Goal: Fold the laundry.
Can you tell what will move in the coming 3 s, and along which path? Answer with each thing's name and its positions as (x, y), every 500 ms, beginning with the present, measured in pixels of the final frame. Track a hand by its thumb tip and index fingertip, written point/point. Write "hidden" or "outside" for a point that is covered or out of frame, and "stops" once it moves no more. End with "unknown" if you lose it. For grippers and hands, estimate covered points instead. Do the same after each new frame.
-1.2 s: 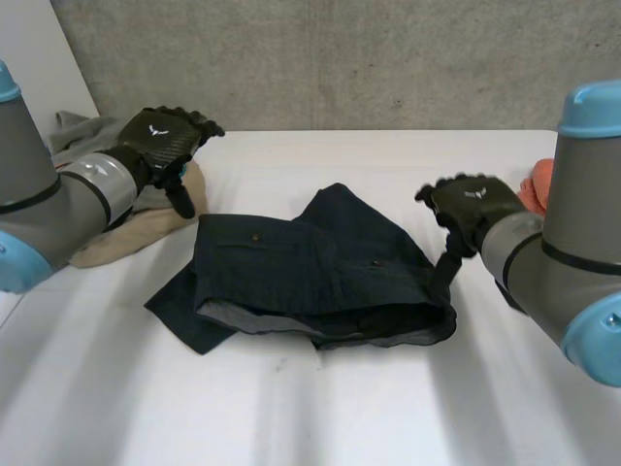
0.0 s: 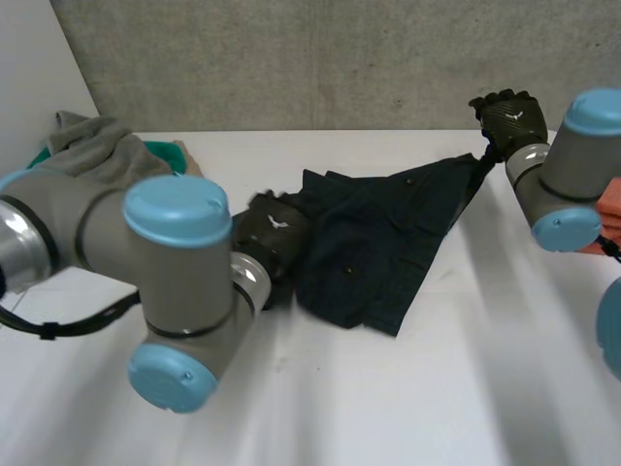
dark navy shorts: (357, 238) (351, 238) (331, 171) (324, 172) (337, 268) (330, 278) (330, 272)
left robot hand: (297, 263)/(307, 229) (247, 266)/(258, 241) outside outside (225, 155)/(234, 123) (209, 298)/(233, 230) (216, 378)/(239, 340)
right robot hand: (476, 172)/(471, 103) (419, 250)/(411, 205) outside outside (438, 158)/(436, 105) (468, 269)/(444, 201) (465, 330)/(437, 287)

